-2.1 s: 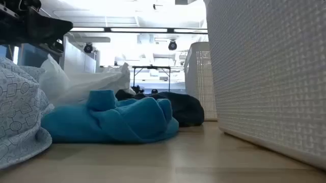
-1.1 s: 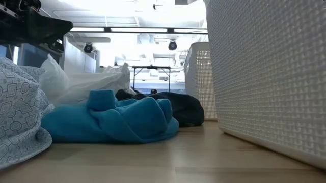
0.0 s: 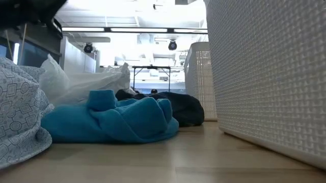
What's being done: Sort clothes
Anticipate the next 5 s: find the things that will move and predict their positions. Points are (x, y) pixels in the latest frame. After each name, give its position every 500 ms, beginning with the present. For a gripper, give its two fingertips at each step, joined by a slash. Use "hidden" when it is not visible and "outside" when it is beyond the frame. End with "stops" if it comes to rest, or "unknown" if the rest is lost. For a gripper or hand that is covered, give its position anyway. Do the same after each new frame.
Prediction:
black garment: hidden hidden hidden hidden hidden hidden (144, 95) (148, 62) (177, 9) (203, 23) hidden
robot's left gripper: outside (104, 0)/(104, 0) (140, 16)/(141, 15) (128, 68)/(138, 64) (112, 107)/(128, 103) (128, 112)/(132, 110) (130, 89)/(130, 88) (133, 38)/(134, 37) outside (198, 11)/(199, 10) (211, 23)/(212, 21)

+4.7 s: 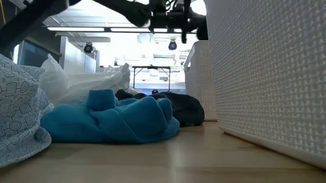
black garment: hidden hidden hidden hidden hidden hidden hidden (170, 101) (180, 52) (193, 24) (203, 25)
robot's left gripper: (209, 16)/(209, 14) (208, 37)/(210, 35) (206, 14)/(209, 3) (184, 18)/(188, 10) (152, 71)/(155, 67) (173, 101)/(174, 100) (167, 117)/(168, 118) (168, 89)/(168, 89) (176, 15)/(176, 15) outside (217, 0)/outside

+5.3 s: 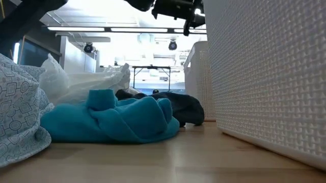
robot's left gripper: (214, 19)/(217, 13) (198, 8)/(201, 0) outside outside outside outside outside outside outside outside outside
robot's right gripper: outside outside outside outside outside outside outside outside outside (96, 43)/(97, 44) (84, 115)/(99, 118)

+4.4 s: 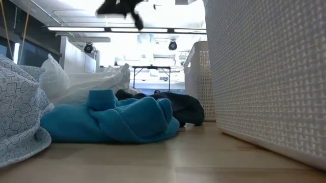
white garment: (84, 89) (83, 90) (83, 91) (96, 51) (113, 3) hidden hidden hidden hidden hidden hidden
robot's right gripper: (98, 22)/(98, 23) (85, 104)/(100, 108) (93, 115)/(94, 115) (116, 5)/(116, 5) outside outside outside outside outside outside (122, 24)/(129, 35)

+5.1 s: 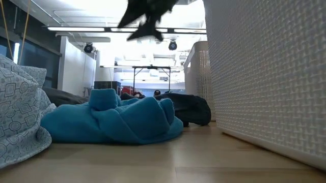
dark navy garment: (172, 109) (169, 108) (166, 106) (158, 20) (211, 32) hidden hidden hidden hidden hidden hidden
robot's right gripper: (119, 38)/(126, 48) (142, 124)/(150, 124) (133, 119)/(134, 119) (157, 3)/(158, 3) (214, 33)/(214, 33) (251, 95)/(252, 95) (243, 75)/(250, 75) (230, 82)/(242, 81) (222, 76)/(223, 76) (236, 53)/(236, 53) (248, 83)/(252, 83)

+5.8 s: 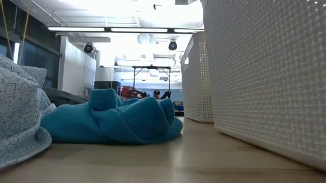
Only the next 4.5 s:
teal fleece garment: (115, 121) (115, 121) (115, 121) (115, 121) (115, 121) (116, 120) (117, 117) (137, 76) (155, 19) (176, 3)
robot's left gripper: outside outside outside (100, 1)/outside (111, 7)/outside (128, 54)/(124, 42) (101, 136)/(89, 134) (121, 61)/(121, 61) outside outside
robot's right gripper: outside/(261, 8) (266, 64)/(271, 65) (259, 55)/(267, 58) outside outside outside outside outside outside/(172, 6) outside

